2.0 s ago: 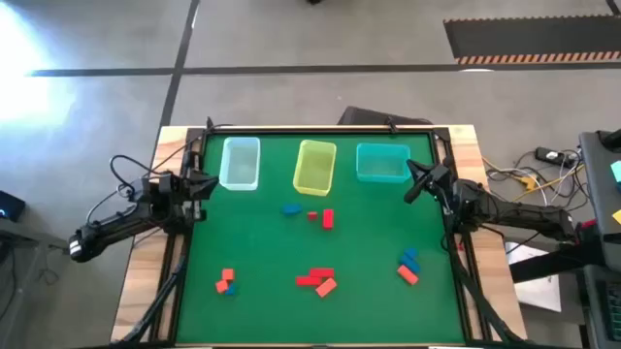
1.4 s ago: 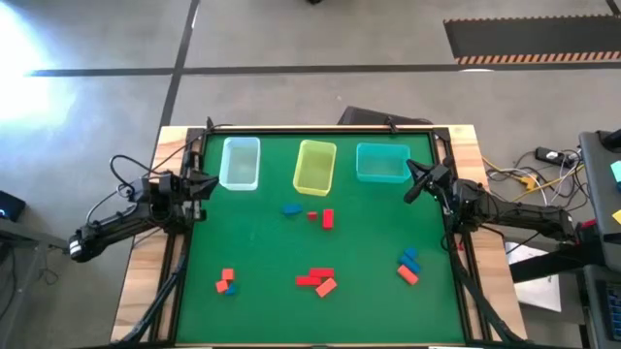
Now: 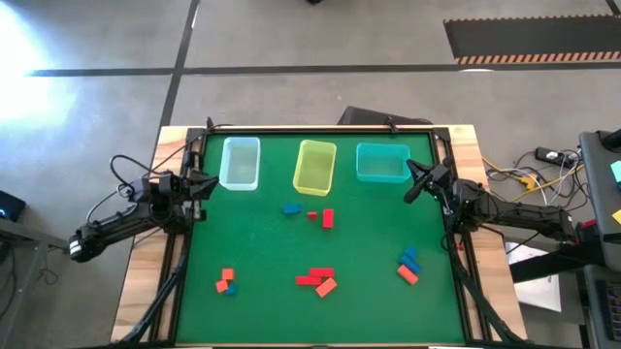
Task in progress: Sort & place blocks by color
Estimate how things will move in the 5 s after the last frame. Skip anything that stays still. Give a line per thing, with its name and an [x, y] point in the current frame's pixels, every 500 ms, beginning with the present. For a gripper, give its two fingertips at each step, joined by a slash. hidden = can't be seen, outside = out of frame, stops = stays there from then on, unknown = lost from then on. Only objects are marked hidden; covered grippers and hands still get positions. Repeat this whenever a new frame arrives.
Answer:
robot's left gripper: [227, 179]/[227, 179] [227, 179]/[227, 179] [225, 179]/[225, 179] [170, 178]/[170, 178] [210, 150]/[210, 150] [271, 177]/[271, 177] [276, 206]/[276, 206] [287, 218]/[287, 219] [288, 204]/[291, 215] stops
robot's right gripper: [406, 163]/[406, 163] [408, 159]/[408, 159] [407, 159]/[407, 159] [414, 152]/[414, 152] [420, 144]/[420, 144] [417, 130]/[417, 130] [408, 129]/[408, 129] stops

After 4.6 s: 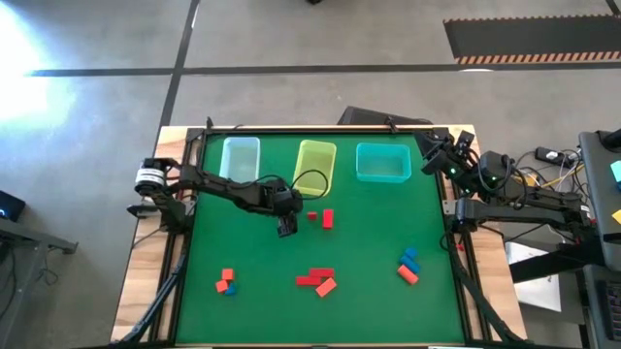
blue rectangular block: hidden hidden [293, 200] [275, 172] [252, 154] hidden hidden hidden hidden hidden hidden
robot's left gripper: [290, 203]/[293, 216] [290, 207]/[292, 214] [296, 197]/[297, 204] [265, 170]/[269, 176] [246, 159]/[252, 163] [244, 160]/[251, 163] [237, 165]/[244, 168] [236, 165]/[243, 169] [235, 163]/[248, 171] [244, 161]/[254, 170] [244, 186]/[246, 197]
robot's right gripper: [406, 132]/[406, 132] [406, 132]/[406, 132] [409, 129]/[409, 129] [408, 129]/[408, 129] [406, 131]/[406, 131] [405, 132]/[405, 132] [404, 134]/[404, 134] [400, 138]/[400, 138] [403, 135]/[403, 135] [401, 125]/[401, 125] [374, 116]/[374, 116]

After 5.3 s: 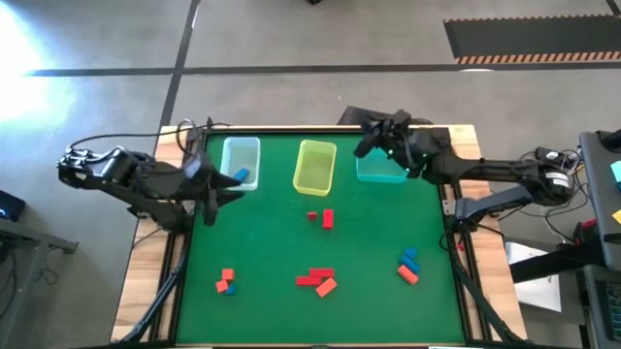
red rectangular block: [328, 219] [328, 219] [328, 219] [329, 219] [331, 220] [332, 219] [342, 208] [364, 166] [372, 157] [366, 160] [364, 162]
robot's left gripper: [243, 185]/[246, 193] [250, 208]/[251, 209] [260, 213]/[260, 213] [259, 200]/[259, 200] [256, 194]/[256, 194] [257, 194]/[257, 194] [257, 194]/[257, 194] [258, 194]/[258, 194] [258, 193]/[258, 193] [262, 201]/[262, 201] [240, 253]/[240, 253]
robot's right gripper: [364, 108]/[364, 108] [337, 164]/[337, 164] [358, 228]/[358, 228] [326, 219]/[338, 219] [316, 221]/[331, 221] [324, 220]/[331, 219] [331, 214]/[337, 213] [362, 159]/[368, 160] [365, 156]/[373, 156] [363, 151]/[374, 150] [361, 142]/[371, 140]

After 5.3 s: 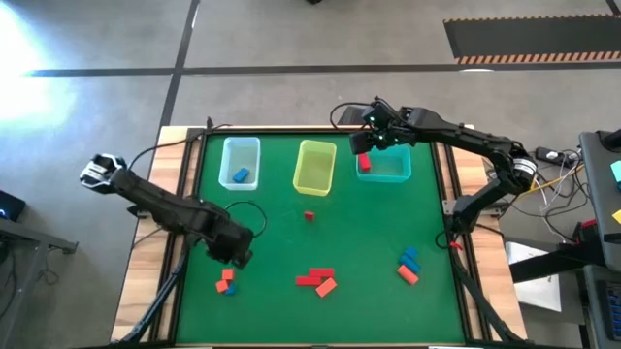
orange cube: [228, 274] [228, 274] [228, 274] [228, 275] [228, 277] [228, 279] [228, 280] [226, 279] [256, 242] [298, 173] hidden
robot's left gripper: [226, 263]/[226, 263] [221, 267]/[231, 271] [225, 268]/[238, 272] [224, 269]/[236, 273] [229, 271]/[233, 273] [228, 277]/[230, 278] [221, 275]/[233, 280] [228, 277]/[234, 280] [255, 234]/[260, 237] [298, 158]/[302, 161] [314, 159]/[319, 162]
robot's right gripper: [360, 142]/[370, 139] [360, 142]/[370, 139] [360, 142]/[370, 139] [360, 142]/[370, 139] [360, 142]/[370, 139] [360, 142]/[370, 139] [360, 142]/[370, 139] [360, 142]/[370, 139] [362, 141]/[372, 138] [369, 149]/[377, 146] [364, 163]/[372, 159]

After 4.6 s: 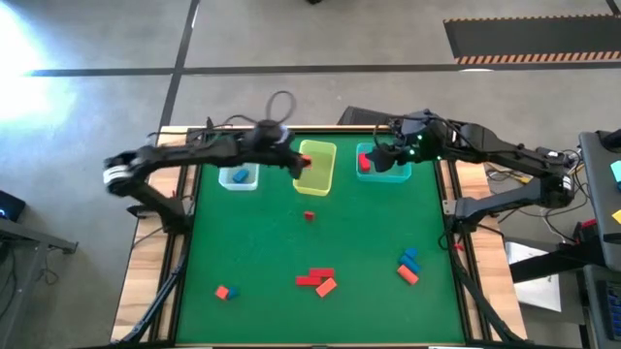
blue cube: [410, 254] [410, 254] [410, 254] [410, 254] [410, 254] [410, 254] [410, 254] [410, 254] [410, 254] [396, 243] [368, 216]
orange cylinder: [408, 274] [408, 274] [408, 274] [408, 274] [408, 274] [408, 274] [408, 274] [408, 274] [406, 276] [402, 281] [399, 285]
robot's left gripper: [305, 157]/[309, 161] [313, 160]/[318, 163] [312, 156]/[319, 162] [316, 145]/[323, 153] [302, 151]/[306, 161] [291, 159]/[296, 168] [292, 159]/[297, 168] [292, 159]/[297, 168] [292, 159]/[297, 168] [292, 159]/[297, 168] [301, 157]/[304, 167]
robot's right gripper: [369, 153]/[376, 150] [363, 163]/[371, 159] [361, 164]/[369, 161] [360, 167]/[369, 166] [361, 189]/[370, 190] [384, 249]/[396, 249] [396, 249]/[408, 252] [404, 252]/[417, 255] [403, 252]/[414, 254] [400, 248]/[407, 250] [354, 202]/[357, 203]

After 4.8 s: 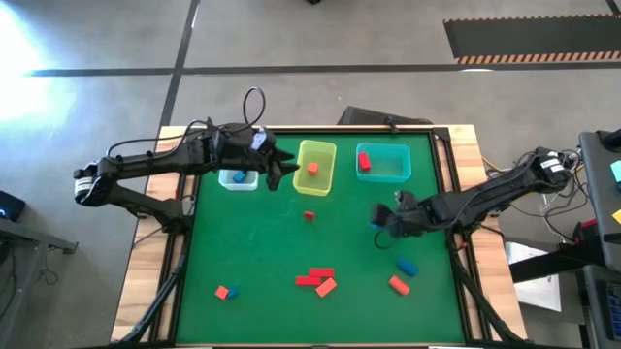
blue cube: [376, 224] [356, 205] [335, 185] [329, 179] [326, 178] [324, 180] hidden hidden hidden hidden hidden
orange cylinder: [399, 285] [399, 285] [400, 285] [403, 281] [406, 276] [408, 272] [408, 273] [406, 277] [402, 281] [399, 285] [398, 287]
robot's left gripper: [294, 157]/[299, 166] [307, 167]/[307, 179] [316, 171]/[316, 187] [331, 170]/[331, 187] [331, 171]/[331, 186] [326, 177]/[326, 185] [254, 150]/[259, 155] [233, 151]/[239, 153] [232, 150]/[244, 153] [254, 154]/[265, 157] [286, 178]/[293, 185]
robot's right gripper: [376, 222]/[381, 224] [345, 185]/[344, 185] [343, 171]/[340, 172] [335, 173]/[332, 174] [337, 167]/[334, 169] [337, 165]/[333, 168] [345, 153]/[339, 157] [341, 158]/[337, 162] [341, 158]/[337, 162] [336, 170]/[337, 174] [338, 189]/[342, 189]

